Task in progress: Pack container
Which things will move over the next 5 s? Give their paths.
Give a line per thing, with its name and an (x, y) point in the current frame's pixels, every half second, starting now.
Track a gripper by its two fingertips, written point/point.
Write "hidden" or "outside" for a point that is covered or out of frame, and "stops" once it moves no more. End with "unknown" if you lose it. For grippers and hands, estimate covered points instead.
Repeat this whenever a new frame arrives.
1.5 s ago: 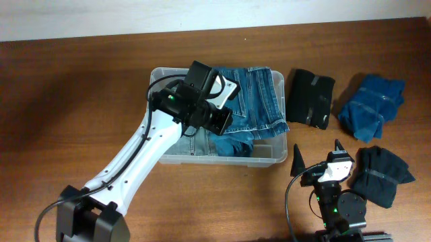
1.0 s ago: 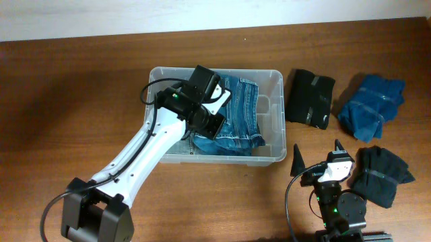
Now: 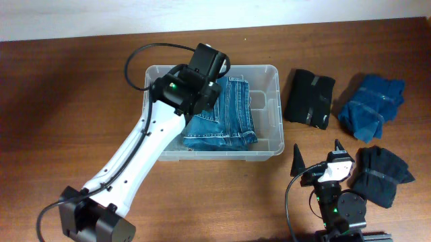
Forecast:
robot's left gripper: (196, 86)/(198, 86) (198, 118)/(198, 118) (194, 107)/(196, 108) (195, 137)/(197, 138) (191, 107)/(192, 107) (61, 91)/(96, 78) (52, 95)/(88, 79) stops
robot's right gripper: (297, 145)/(332, 141) (297, 145)/(332, 141) (297, 145)/(332, 141) (297, 145)/(332, 141) (297, 145)/(332, 141) (297, 145)/(332, 141) (297, 144)/(333, 140) (316, 106)/(360, 104) (312, 71)/(352, 72) (323, 86)/(350, 91) (315, 86)/(343, 95)

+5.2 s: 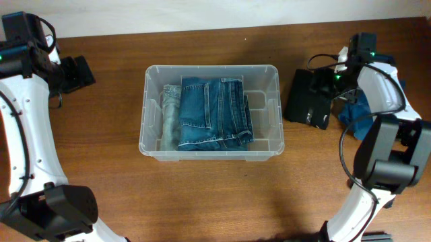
rectangular black taped garment: (310, 99) (310, 101) (316, 79) (230, 85) (175, 111) (170, 118) stops
robot's right gripper: (313, 87)/(339, 97) (314, 100)/(320, 103) (330, 74)/(335, 75) (230, 81)/(236, 81) (170, 113)/(175, 113) (171, 118)/(177, 118) (164, 115)/(195, 107) (180, 121)/(185, 120) (191, 106)/(206, 102) (349, 68)/(374, 79) (404, 95)/(430, 119)

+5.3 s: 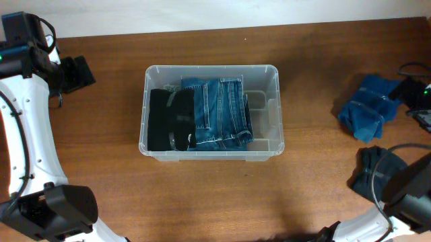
blue taped garment: (372, 106) (371, 106) (345, 97) (302, 81) (272, 78) (261, 93) (255, 102) (256, 104) (254, 107) (252, 108) (250, 110)
robot's right gripper: (394, 98)/(419, 122) (373, 105)/(393, 126) (375, 110)/(378, 115) (343, 72)/(349, 75) (256, 85)/(262, 85) (251, 93)/(257, 94) (256, 101)/(261, 102) (244, 100)/(270, 102) (257, 88)/(262, 88) (253, 98)/(258, 98) (253, 105)/(260, 104)

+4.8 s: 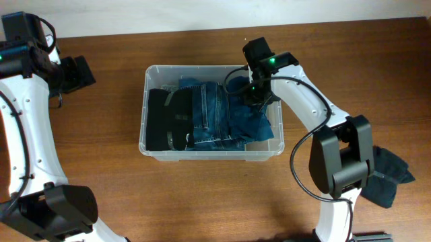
small dark taped garment: (380, 175) (380, 175) (380, 175) (380, 175) (380, 175) (379, 174) (373, 170) (360, 118) (303, 83) (227, 85) (221, 97)
robot's right gripper: (252, 103)/(258, 102) (248, 104)/(256, 103) (243, 121)/(252, 120) (280, 87)/(295, 88) (389, 128)/(399, 140) (390, 178)/(398, 204) (380, 176)/(384, 191) (369, 155)/(369, 158) (300, 70)/(303, 71) (228, 97)/(231, 98) (219, 110)/(225, 112)

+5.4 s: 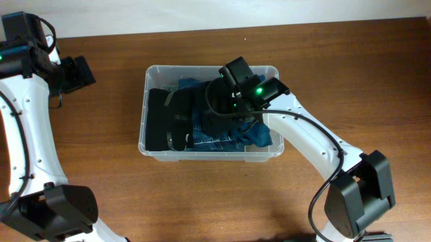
robot's right gripper: (218, 110)/(249, 111) (225, 102)/(245, 99) (218, 119)/(229, 115) (205, 103)/(234, 92) (182, 115)/(193, 109) (179, 127)/(180, 127) (155, 125)/(178, 102) (157, 130)/(176, 105) (161, 135)/(178, 111) (175, 120)/(201, 88) (315, 213)/(349, 159)

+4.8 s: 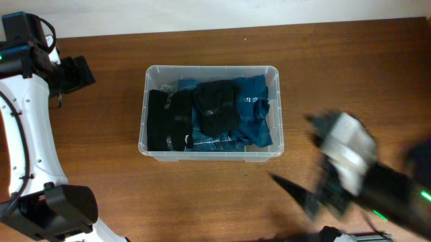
robot's left gripper: (52, 94)/(89, 79) (52, 94)/(89, 79) (52, 94)/(89, 79) (52, 94)/(89, 78) (52, 94)/(89, 79) (52, 94)/(89, 79) (52, 94)/(89, 79) (52, 94)/(89, 79) (52, 94)/(89, 79) (52, 94)/(89, 79) (63, 120)/(99, 104)
robot's right gripper: (258, 168)/(290, 121) outside/(401, 207) outside/(399, 208) outside/(365, 204) (268, 184)/(301, 151) (257, 167)/(287, 142) (268, 160)/(299, 142) (299, 146)/(335, 139) stops

